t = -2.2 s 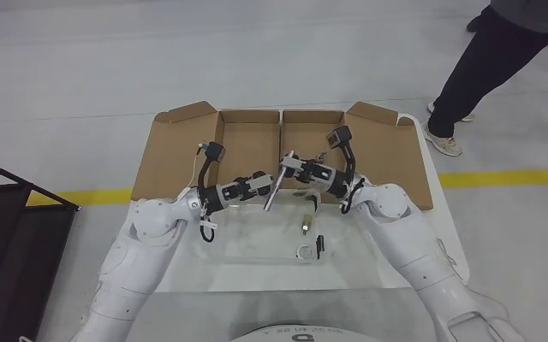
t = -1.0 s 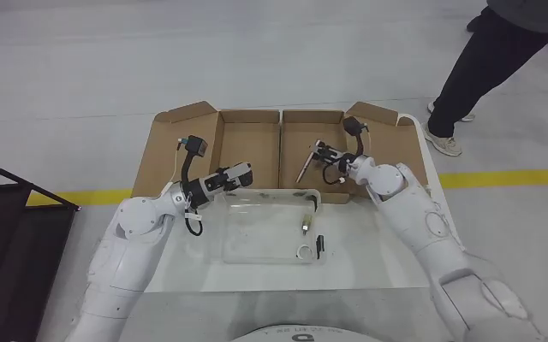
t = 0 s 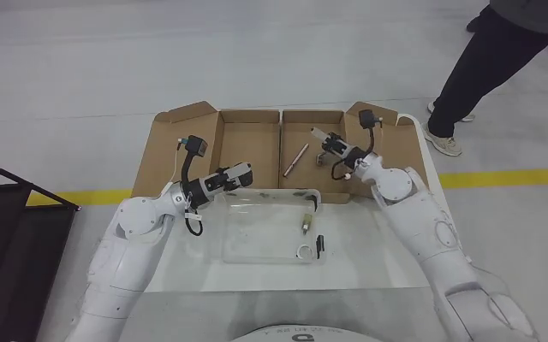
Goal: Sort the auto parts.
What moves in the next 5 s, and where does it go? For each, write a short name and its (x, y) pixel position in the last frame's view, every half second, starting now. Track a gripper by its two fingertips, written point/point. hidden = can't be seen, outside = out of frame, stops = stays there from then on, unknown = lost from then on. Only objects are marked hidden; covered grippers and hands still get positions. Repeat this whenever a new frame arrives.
silver metal rod: (296, 160) (299, 162) (302, 163) (309, 167) stops
robot's left gripper: (250, 172)/(248, 165) (250, 172)/(248, 165) (250, 172)/(248, 165) (249, 168)/(247, 163) (260, 172)/(287, 218) (275, 175)/(303, 231) (298, 180)/(312, 229) (299, 182)/(309, 222) (297, 192)/(303, 229) (298, 202)/(304, 236) (299, 203)/(305, 234)
robot's right gripper: (313, 129)/(325, 137) (352, 146)/(326, 148) (351, 155)/(328, 154) stops

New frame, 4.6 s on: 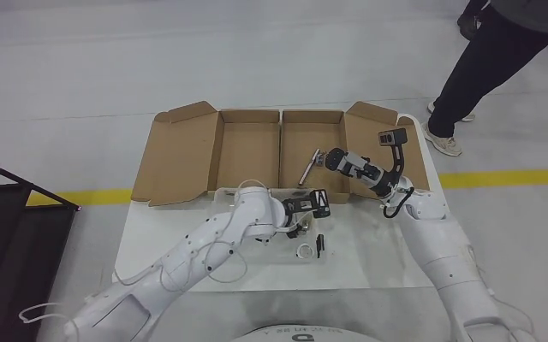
brass cylindrical fitting: (307, 223) (306, 222) (305, 221) (305, 220) (306, 220) (302, 218) (298, 216) (295, 216) (289, 215) (291, 206) (279, 193)
robot's left gripper: (299, 203)/(304, 236) (299, 201)/(305, 233) (291, 197)/(299, 228) (299, 207)/(305, 238) (304, 205)/(309, 240) (304, 208)/(309, 234) (298, 209)/(301, 224) (296, 209)/(300, 225) (289, 206)/(295, 223) (291, 197)/(298, 213) (278, 184)/(284, 196)

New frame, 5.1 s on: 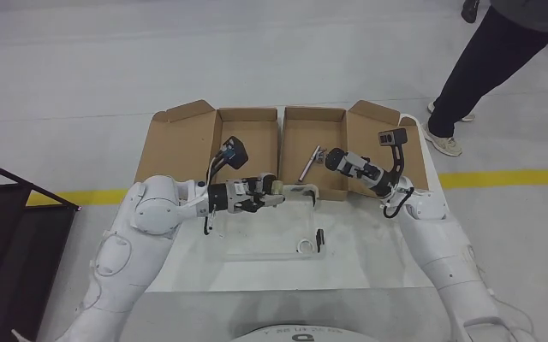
brass cylindrical fitting: (277, 190) (255, 166) (238, 160) (163, 138) (163, 151) (189, 162) (225, 150) (263, 129) (259, 141) (254, 153) (255, 158)
robot's left gripper: (278, 184)/(284, 196) (259, 161)/(256, 167) (256, 156)/(246, 157) (175, 135)/(141, 127) (176, 153)/(139, 149) (215, 152)/(188, 167) (243, 126)/(231, 128) (264, 127)/(270, 129) (253, 136)/(261, 137) (246, 146)/(256, 148) (248, 150)/(261, 153)

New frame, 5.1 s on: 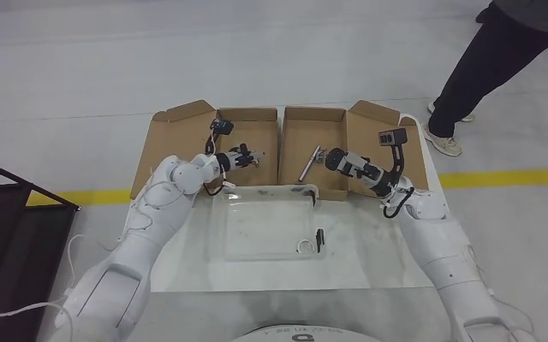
robot's left gripper: (245, 150)/(264, 153) (247, 145)/(262, 149) (254, 156)/(262, 167) (276, 184)/(290, 220) (281, 186)/(295, 219) (283, 182)/(301, 228) (277, 186)/(296, 235) (286, 192)/(303, 240) (294, 196)/(309, 243) (292, 200)/(305, 246) (283, 193)/(299, 237)

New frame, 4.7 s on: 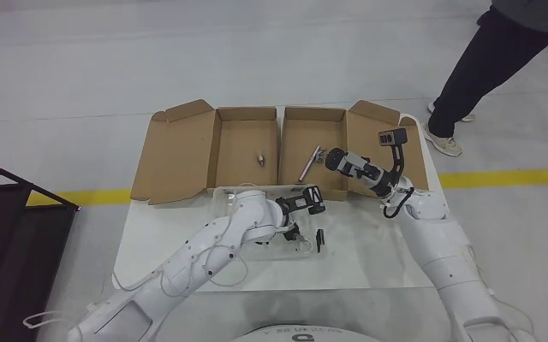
silver metal ring: (304, 246) (304, 246) (304, 246) (298, 232) (292, 227) (289, 225) (287, 219) (284, 211) (279, 202) (267, 185) (236, 167)
robot's left gripper: (288, 196)/(302, 241) (286, 196)/(302, 240) (293, 205)/(307, 250) (294, 210)/(301, 230) (287, 207)/(293, 224) (285, 212)/(289, 222) (292, 217)/(293, 217) (281, 201)/(282, 202) (289, 198)/(290, 198) (270, 176)/(270, 176) (226, 150)/(226, 150)

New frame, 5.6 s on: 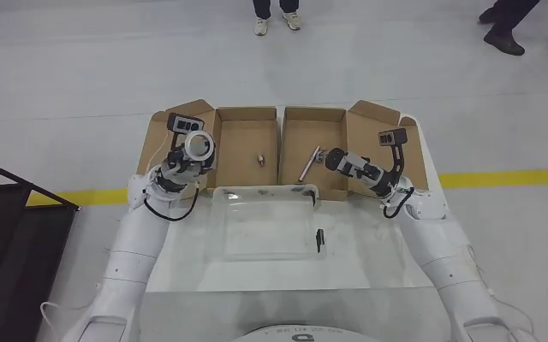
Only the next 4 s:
silver metal ring: (199, 145) (186, 132) (215, 143) (256, 142) (261, 140) (251, 133) (243, 134) (241, 138) (237, 139)
robot's left gripper: (211, 144)/(210, 144) (192, 127)/(192, 128) (218, 139)/(218, 139) (260, 145)/(261, 145) (258, 134)/(259, 134) (245, 129)/(246, 129) (237, 132)/(238, 132) (228, 133)/(246, 136) (229, 130)/(257, 135)

